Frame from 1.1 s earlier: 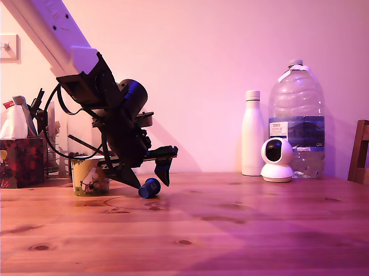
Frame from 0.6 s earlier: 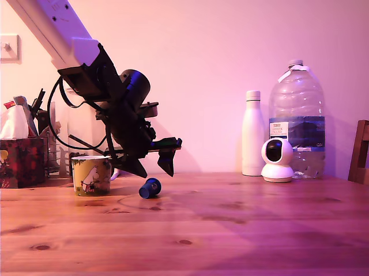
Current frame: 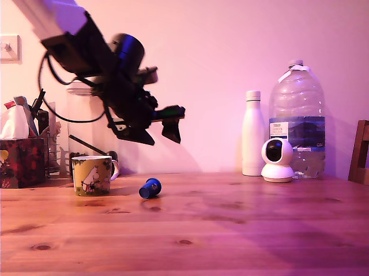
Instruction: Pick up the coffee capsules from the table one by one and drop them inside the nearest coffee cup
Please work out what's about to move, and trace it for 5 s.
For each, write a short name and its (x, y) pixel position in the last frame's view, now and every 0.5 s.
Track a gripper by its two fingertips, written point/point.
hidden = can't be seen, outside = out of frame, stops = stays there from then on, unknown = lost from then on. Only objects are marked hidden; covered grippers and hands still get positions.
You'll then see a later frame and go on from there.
gripper: (154, 145)/(179, 142) (149, 163)/(175, 161) (140, 165)/(167, 163) (136, 170)/(163, 169) (134, 175)/(162, 174) (135, 177)/(163, 175) (137, 184)/(163, 182) (142, 186)/(165, 184) (143, 196)/(160, 195) (147, 192)/(157, 192) (148, 192)/(157, 191)

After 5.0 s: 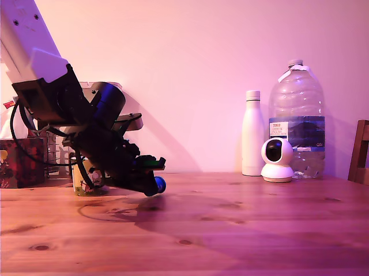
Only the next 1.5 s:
blue coffee capsule: (155, 186) (154, 155) (142, 135) (131, 132)
gripper: (148, 192)/(157, 192) (149, 161)/(158, 160) (133, 135)/(143, 134) unknown

